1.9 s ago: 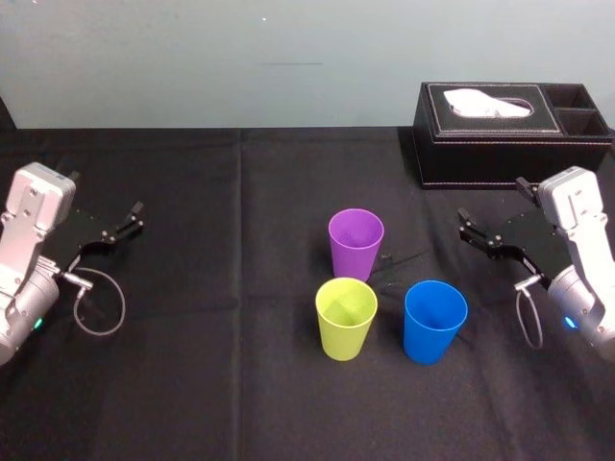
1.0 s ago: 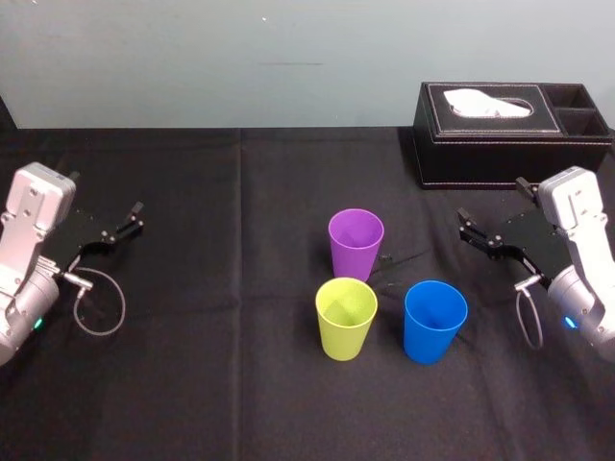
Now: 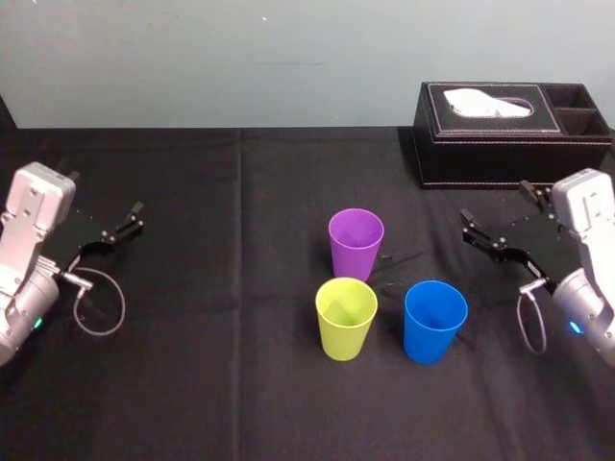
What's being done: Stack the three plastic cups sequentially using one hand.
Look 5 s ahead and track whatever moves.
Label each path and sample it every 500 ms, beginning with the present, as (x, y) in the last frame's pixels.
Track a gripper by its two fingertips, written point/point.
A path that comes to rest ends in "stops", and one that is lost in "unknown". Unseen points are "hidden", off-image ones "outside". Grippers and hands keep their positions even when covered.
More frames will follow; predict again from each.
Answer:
blue plastic cup: (434, 322) (434, 322) (434, 322) (434, 322) (434, 322) (434, 322) (434, 322) (434, 322) (434, 321) (434, 321) (432, 296)
robot's right gripper: (465, 212)/(519, 186) (483, 228)/(538, 203) (494, 273)/(544, 241) (469, 334)/(511, 290) (442, 362)/(481, 317) (432, 357)/(469, 314) (417, 346)/(454, 304) (401, 336)/(437, 294) (404, 332)/(434, 298) (407, 329)/(433, 299) (410, 313)/(438, 282)

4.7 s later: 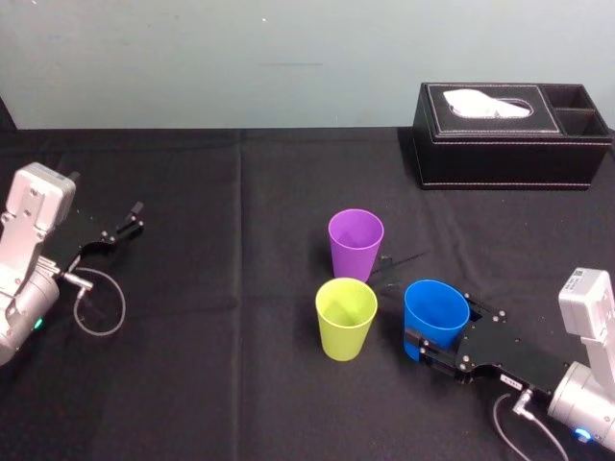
blue plastic cup: (434, 321) (431, 279) (428, 238) (406, 213) (371, 199) (357, 200) (357, 207) (356, 224) (355, 240) stops
robot's right gripper: (406, 329)/(433, 299) (415, 295)/(444, 264) (407, 247)/(439, 216) (371, 211)/(403, 181) (342, 204)/(372, 175) (332, 209)/(361, 179) (332, 215)/(360, 187) (332, 217)/(360, 189) (328, 222)/(367, 183) (330, 220)/(370, 180) (367, 241)/(403, 198)

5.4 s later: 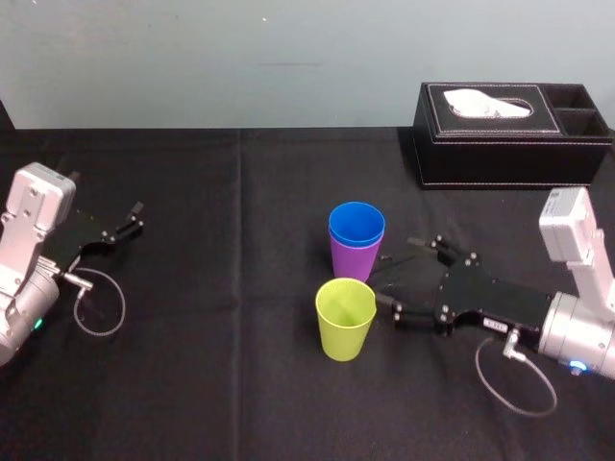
lime green plastic cup: (345, 318) (345, 318) (345, 318) (345, 318) (345, 318) (345, 318) (346, 315) (346, 313) (354, 290) (373, 237) (379, 201)
robot's right gripper: (375, 296)/(405, 247) (368, 332)/(395, 279) (359, 345)/(384, 293) (347, 345)/(372, 294) (328, 338)/(352, 288) (322, 338)/(346, 288) (324, 331)/(342, 293) (325, 330)/(342, 293) (326, 314)/(345, 276) (346, 249)/(371, 212) (355, 208)/(382, 175)

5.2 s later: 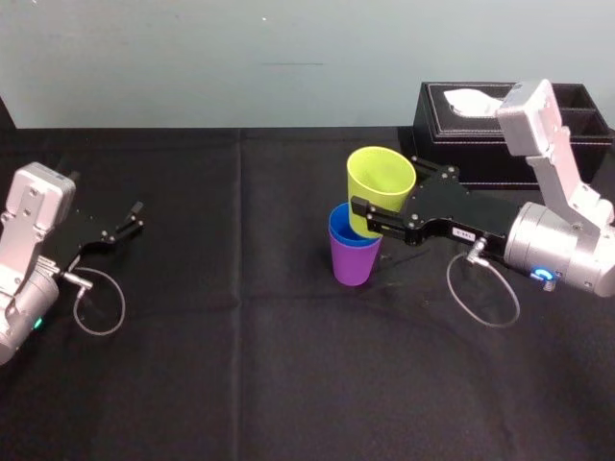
lime green plastic cup: (379, 190) (370, 184) (363, 187) (361, 192) (362, 200) (361, 210) (359, 222) (357, 232) stops
robot's right gripper: (352, 201)/(380, 169) (344, 193)/(371, 163) (337, 197)/(363, 167) (336, 201)/(362, 171) (339, 212)/(364, 183) (338, 214)/(363, 184) (335, 219)/(369, 179) (335, 219)/(369, 179) (361, 205)/(399, 167) (417, 189)/(459, 159) (437, 198)/(480, 171)

